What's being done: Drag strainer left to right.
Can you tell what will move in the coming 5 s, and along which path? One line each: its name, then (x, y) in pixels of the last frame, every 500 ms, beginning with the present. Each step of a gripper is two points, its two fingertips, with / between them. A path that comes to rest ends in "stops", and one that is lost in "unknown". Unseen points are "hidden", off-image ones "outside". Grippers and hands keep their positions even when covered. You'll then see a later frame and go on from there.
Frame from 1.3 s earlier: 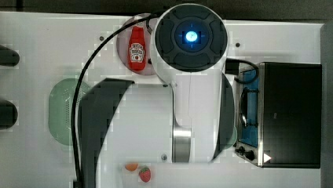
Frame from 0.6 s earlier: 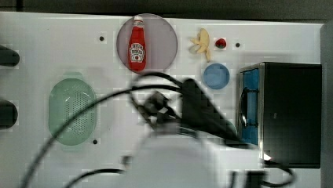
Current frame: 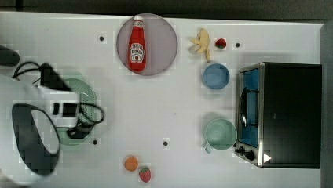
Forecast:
green oval strainer: (72, 112) (72, 112) (72, 112) (72, 112) (84, 113) (98, 115) (112, 116) (132, 113) (155, 109) (174, 110) (182, 112)
gripper: (85, 126)/(66, 102) (65, 130)/(56, 105) (76, 119)/(75, 96) (89, 125)/(88, 104) (100, 122)/(100, 101) (108, 119)/(109, 98) (123, 127)/(125, 106) (146, 120)/(149, 99) (170, 117)/(173, 97) (185, 120)/(187, 99) (195, 121)/(196, 100)

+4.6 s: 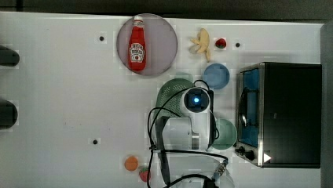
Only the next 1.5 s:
gripper: (190, 122)/(191, 102) (195, 119)/(196, 98) (200, 115)/(191, 92) (195, 109)/(179, 78)

